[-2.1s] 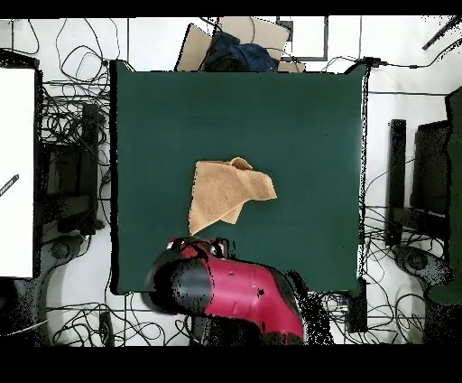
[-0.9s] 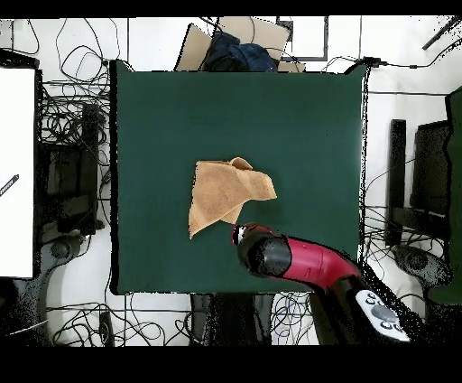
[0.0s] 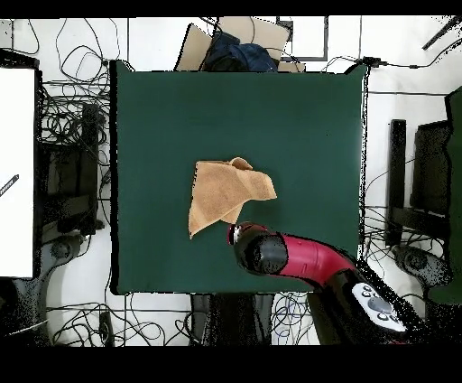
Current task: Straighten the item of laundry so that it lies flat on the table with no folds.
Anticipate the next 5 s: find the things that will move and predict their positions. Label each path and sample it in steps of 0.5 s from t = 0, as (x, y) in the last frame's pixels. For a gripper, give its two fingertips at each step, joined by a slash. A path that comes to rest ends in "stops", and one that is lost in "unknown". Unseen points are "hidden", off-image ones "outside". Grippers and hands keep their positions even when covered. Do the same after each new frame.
red robot arm gripper: (241, 239)/(252, 228) (241, 238)/(252, 226) (260, 247)/(268, 233) (269, 256)/(275, 242) (270, 257)/(275, 242) (273, 252)/(278, 238) (273, 249)/(277, 235) (268, 246)/(273, 231) (264, 235)/(269, 220) (263, 227)/(268, 212) (264, 224)/(269, 209)

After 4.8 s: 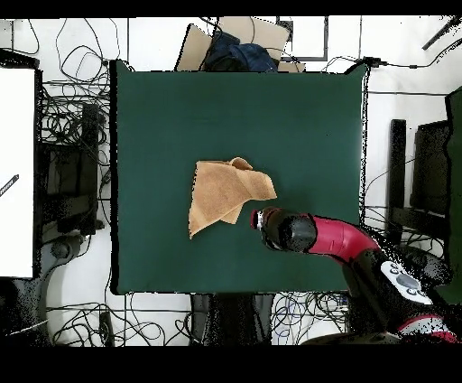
red robot arm gripper: (265, 225)/(269, 210) (263, 223)/(269, 208) (263, 217)/(267, 203) (263, 210)/(268, 195) (267, 204)/(271, 189) (268, 202)/(272, 187) (268, 202)/(272, 187) (266, 201)/(270, 187) (265, 197)/(268, 188) (266, 193)/(267, 189) (265, 191)/(266, 188)

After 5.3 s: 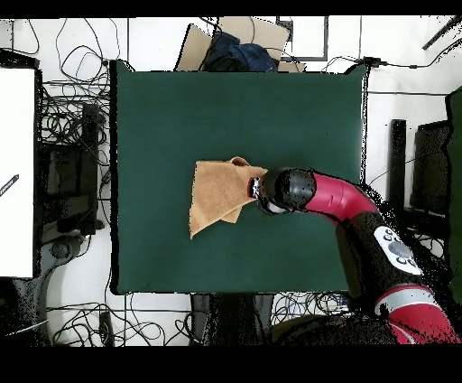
tan towel: (225, 189) (226, 188) (227, 187) (228, 187) (239, 194) (253, 202) (265, 207) (270, 207) (292, 211) (301, 211) (291, 208)
red robot arm gripper: (263, 190)/(263, 187) (263, 184)/(264, 181) (265, 183)/(265, 180) (265, 182)/(266, 179) (279, 194)/(280, 191) (297, 210)/(297, 207) (311, 215)/(312, 212) (318, 213)/(318, 210) (342, 215)/(343, 212) (350, 217)/(351, 215) (321, 220)/(322, 217)

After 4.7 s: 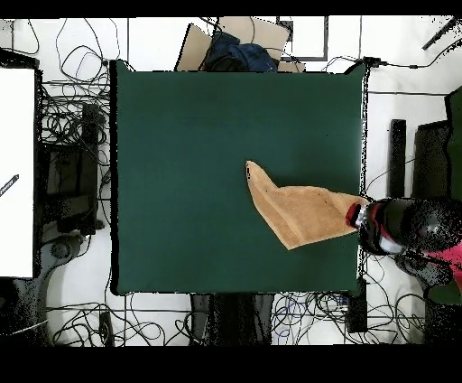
tan towel: (303, 211) (285, 206) (276, 202) (272, 202) (268, 201) (259, 200) (250, 198) (240, 196) (232, 195) (226, 194) (221, 193)
red robot arm gripper: (352, 218)/(352, 215) (308, 220)/(309, 217) (275, 224)/(276, 221) (264, 229)/(266, 226) (250, 228)/(251, 225) (232, 222)/(234, 219) (219, 216)/(220, 213) (207, 213)/(208, 210) (194, 214)/(195, 211) (186, 213)/(188, 210) (178, 205)/(179, 202)

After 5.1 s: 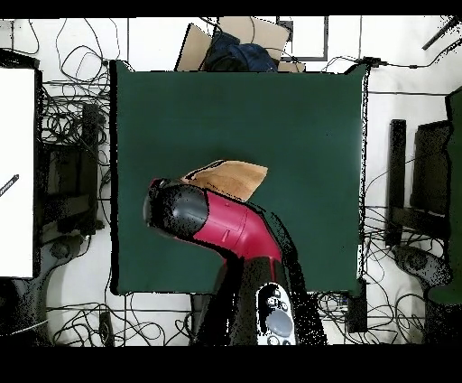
tan towel: (220, 193) (209, 185) (204, 180) (199, 181) (187, 183) stops
red robot arm gripper: (175, 202)/(177, 199) (163, 197)/(165, 194) (161, 196)/(162, 193) (160, 201)/(167, 187) (168, 200)/(177, 185) (188, 199)/(199, 184) (248, 211)/(259, 197) (264, 223)/(275, 209) (262, 224)/(273, 211) stops

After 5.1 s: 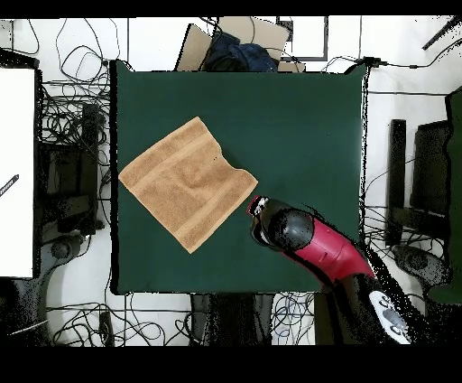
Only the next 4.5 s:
red robot arm gripper: (260, 223)/(271, 209) (262, 216)/(273, 203) (262, 209)/(272, 196) (257, 201)/(266, 187) (250, 191)/(259, 178) (251, 187)/(261, 174) (250, 185)/(259, 172) (245, 183)/(254, 170) stops

